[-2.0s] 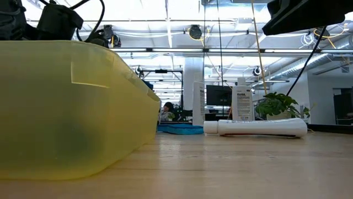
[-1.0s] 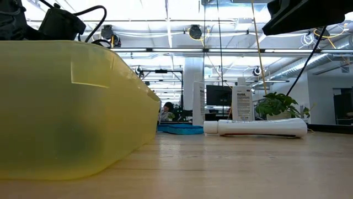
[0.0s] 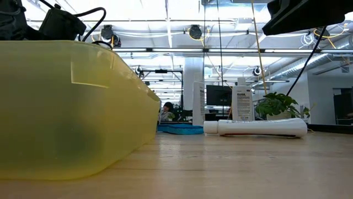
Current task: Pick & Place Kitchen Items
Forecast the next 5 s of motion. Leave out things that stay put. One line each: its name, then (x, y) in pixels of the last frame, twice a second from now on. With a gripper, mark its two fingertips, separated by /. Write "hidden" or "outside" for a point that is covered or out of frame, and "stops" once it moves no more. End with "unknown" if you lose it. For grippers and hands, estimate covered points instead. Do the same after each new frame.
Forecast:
blue sponge: (180, 129) (180, 129) (180, 129) (180, 129) (180, 129) (180, 129) (180, 129) (180, 129) (180, 129) (181, 129) (198, 132)
white plastic cleaner bottle: (256, 128) (256, 128) (256, 128) (256, 128) (256, 128) (256, 128) (256, 128) (256, 128) (256, 128) (256, 128) (280, 129)
robot's left gripper: (131, 86)/(137, 83) (131, 86)/(137, 83) (131, 86)/(137, 83) (132, 86)/(138, 82) (137, 87)/(141, 82) (139, 85)/(140, 77) (141, 74)/(141, 65) (133, 48)/(131, 36) (132, 59)/(132, 49) stops
robot's right gripper: (273, 30)/(267, 31) (273, 30)/(267, 31) (273, 30)/(267, 31) (273, 30)/(267, 31) (273, 30)/(267, 31) (273, 29)/(267, 31) (273, 30)/(267, 31) (257, 28)/(252, 30) (200, 92)/(200, 92) (191, 122)/(191, 122) (216, 128)/(216, 128)

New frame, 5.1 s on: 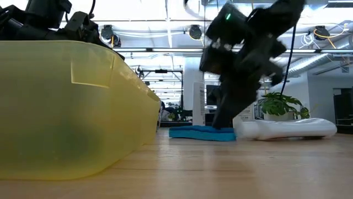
blue sponge: (202, 133) (204, 133) (199, 133) (195, 133) (194, 132) (199, 107) (185, 57) (191, 44) (212, 77) (234, 110) (242, 124)
robot's left gripper: (132, 60)/(132, 49) (132, 60)/(132, 49) (132, 60)/(132, 49) (132, 60)/(132, 49) (132, 60)/(132, 49) (132, 59)/(133, 47) (137, 24)/(134, 9) (185, 13)/outside (192, 15)/(195, 2) (191, 23)/(195, 11) (191, 27)/(194, 16)
robot's right gripper: (221, 123)/(221, 123) (225, 82)/(216, 85) (219, 118)/(211, 115) (216, 133)/(213, 135) (217, 135)/(215, 135) (211, 99)/(211, 99) (198, 54)/(198, 54) (205, 42)/(205, 42) (209, 25)/(209, 25) (216, 10)/(216, 10) (231, 35)/(232, 34)

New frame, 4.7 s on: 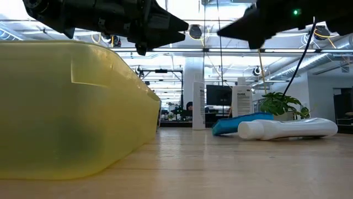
blue sponge: (243, 123) (241, 124) (240, 125) (235, 108) (231, 89) (223, 50) (216, 43) (214, 48) (178, 48) (143, 48) hidden
robot's left gripper: (191, 26)/(194, 15) (191, 28)/(194, 17) (190, 30)/(194, 19) (190, 31)/(193, 21) (190, 31)/(194, 19) (189, 36)/(194, 21) (200, 32)/(206, 16) (210, 44)/(218, 30) (195, 37)/(196, 36) (142, 23)/(142, 23) (127, 67)/(127, 66)
robot's right gripper: (223, 31)/(223, 31) (239, 66)/(238, 66) (245, 118)/(238, 112) (246, 128)/(243, 125) (241, 106)/(241, 106) (231, 35)/(231, 35) (223, 41)/(223, 41) stops

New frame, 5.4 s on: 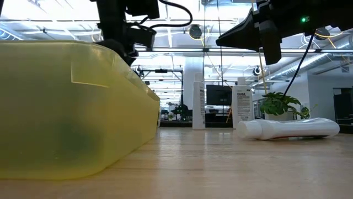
white plastic cleaner bottle: (288, 129) (288, 129) (288, 129) (288, 129) (288, 129) (288, 129) (285, 116) (273, 94) (237, 56) (236, 57) (229, 61)
robot's left gripper: (133, 81)/(132, 81) (137, 72)/(135, 78) (138, 71)/(137, 75) (136, 46)/(137, 44) (120, 52)/(122, 46) (120, 52)/(122, 46) (120, 52)/(122, 46) (122, 45)/(125, 34) (137, 32)/(137, 16) (168, 35)/(171, 21) (172, 49)/(175, 38)
robot's right gripper: (222, 41)/(222, 40) (222, 41)/(222, 40) (223, 43)/(223, 43) (235, 36)/(235, 36) (288, 75)/(277, 75) (320, 136)/(288, 119) (313, 144)/(299, 136) (272, 93)/(267, 93) (232, 60)/(230, 62) (230, 68)/(227, 69) (232, 79)/(229, 80)

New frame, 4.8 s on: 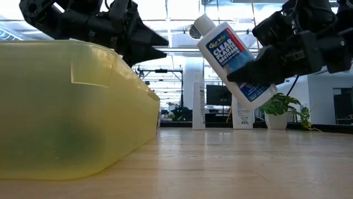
white plastic cleaner bottle: (236, 63) (216, 58) (212, 60) (215, 52) (217, 46) (214, 46) (209, 46) (201, 46) (162, 43) (142, 75) hidden
robot's left gripper: (173, 44)/(175, 32) (172, 36)/(177, 27) (167, 39)/(174, 33) (187, 4)/outside (194, 8)/outside (206, 8)/outside (208, 3)/outside (196, 4)/outside (161, 12)/(164, 9) (144, 55)/(148, 54) (143, 79)/(147, 79)
robot's right gripper: (230, 75)/(227, 76) (214, 70)/(214, 70) (205, 68)/(205, 70) (211, 58)/(208, 61) (212, 53)/(209, 56) (213, 56)/(210, 59) (213, 55)/(210, 58) (213, 61)/(209, 68) (227, 55)/(216, 69) stops

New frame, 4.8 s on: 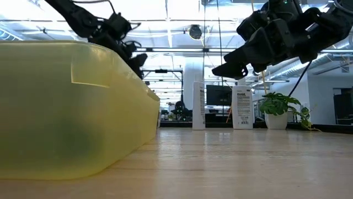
robot's left gripper: (142, 73)/(147, 72) (142, 80)/(147, 79) (140, 72)/(153, 70) (135, 44)/(147, 35) (133, 44)/(140, 32) (132, 49)/(138, 37) stops
robot's right gripper: (227, 57)/(215, 69) (227, 57)/(215, 69) (228, 59)/(216, 71) (251, 46)/(235, 59) (252, 68)/(256, 66) (256, 83)/(263, 78) (250, 84)/(259, 81) (246, 81)/(253, 79) (241, 94)/(247, 91) (238, 97)/(242, 96) (237, 103)/(242, 103)

